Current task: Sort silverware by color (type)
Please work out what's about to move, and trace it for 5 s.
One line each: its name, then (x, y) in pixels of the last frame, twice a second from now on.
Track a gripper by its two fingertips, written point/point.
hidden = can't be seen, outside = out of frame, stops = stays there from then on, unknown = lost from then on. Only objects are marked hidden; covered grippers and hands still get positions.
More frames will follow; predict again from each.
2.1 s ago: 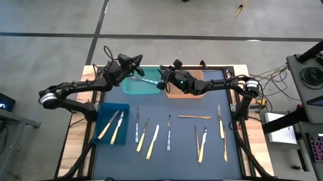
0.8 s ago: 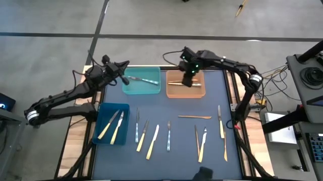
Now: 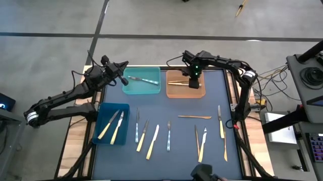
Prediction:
silver knife with pale patterned handle: (185, 84) (185, 84) (185, 84) (185, 84) (184, 84) (184, 80) (170, 75) (156, 70) (148, 70) (144, 75) (142, 77)
robot's left gripper: (128, 62)/(128, 62) (128, 62)/(128, 62) (128, 62)/(128, 62) (128, 62)/(128, 62) (128, 62)/(128, 62) (128, 62)/(128, 62) (128, 62)/(128, 62) (124, 59)/(124, 59) (120, 59)/(120, 59) (121, 60)/(121, 60) (122, 62)/(122, 62)
robot's right gripper: (191, 84)/(191, 81) (190, 86)/(191, 83) (189, 87)/(190, 84) (189, 87)/(190, 85) (189, 86)/(189, 86) (189, 82)/(189, 82) (177, 77)/(177, 76) (157, 69)/(157, 69) (147, 70)/(147, 70) (145, 77)/(145, 76) (146, 79)/(146, 79)

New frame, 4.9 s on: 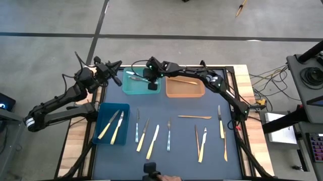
robot's left gripper: (122, 61)/(122, 61) (124, 63)/(124, 63) (124, 63)/(124, 63) (124, 64)/(124, 64) (126, 66)/(126, 66) (139, 72)/(139, 72) (144, 77)/(144, 77) (146, 78)/(146, 78) (145, 80)/(145, 80) stops
robot's right gripper: (146, 78)/(146, 78) (148, 79)/(148, 79) (149, 80)/(149, 79) (148, 80)/(148, 78) (152, 78)/(152, 77) (163, 79)/(163, 79) (166, 84)/(166, 83) (170, 84)/(170, 84) stops

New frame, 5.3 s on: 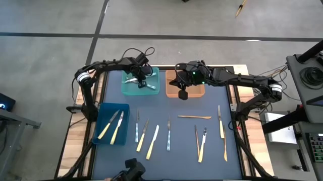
silver knife with pale patterned handle: (140, 78) (140, 78) (140, 78) (141, 78) (141, 78) (139, 79) (138, 79) (139, 84) (139, 88) stops
robot's left gripper: (145, 79)/(145, 79) (142, 75)/(142, 76) (142, 75)/(143, 79) (143, 77)/(144, 80) (143, 77)/(144, 79) (143, 77)/(143, 77) (141, 80)/(141, 80) (142, 85)/(142, 85) (142, 85)/(142, 87) (143, 84)/(144, 84) (138, 86)/(138, 87)

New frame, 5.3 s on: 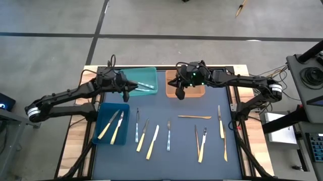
slim copper knife: (195, 117) (195, 117) (195, 117) (195, 117) (195, 117) (194, 117) (194, 117) (190, 116) (175, 109) (171, 94) (173, 83)
robot's left gripper: (138, 85)/(138, 86) (141, 84)/(141, 85) (143, 82)/(143, 83) (143, 81)/(144, 82) (143, 81)/(144, 82) (143, 81)/(144, 82) (143, 80)/(144, 82) (144, 75)/(145, 76) (144, 73)/(145, 74) (144, 73)/(145, 74) (143, 70)/(144, 71)
robot's right gripper: (168, 84)/(168, 84) (175, 98)/(175, 98) (188, 115)/(188, 115) (189, 117)/(189, 114) (187, 120)/(187, 116) (188, 120)/(188, 116) (188, 118)/(188, 118) (183, 116)/(183, 115) (168, 110)/(168, 110) (160, 95)/(160, 95) (165, 81)/(165, 81)

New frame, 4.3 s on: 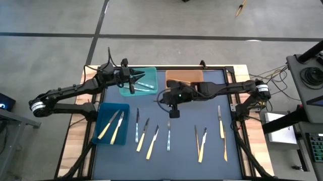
slim copper knife: (171, 101) (172, 83) (176, 82) (183, 83) (185, 83) (184, 86) stops
robot's right gripper: (161, 102)/(161, 101) (163, 85)/(163, 85) (169, 81)/(169, 81) (178, 83)/(178, 83) (179, 84)/(179, 84) (179, 86)/(179, 86) (178, 86)/(178, 86) stops

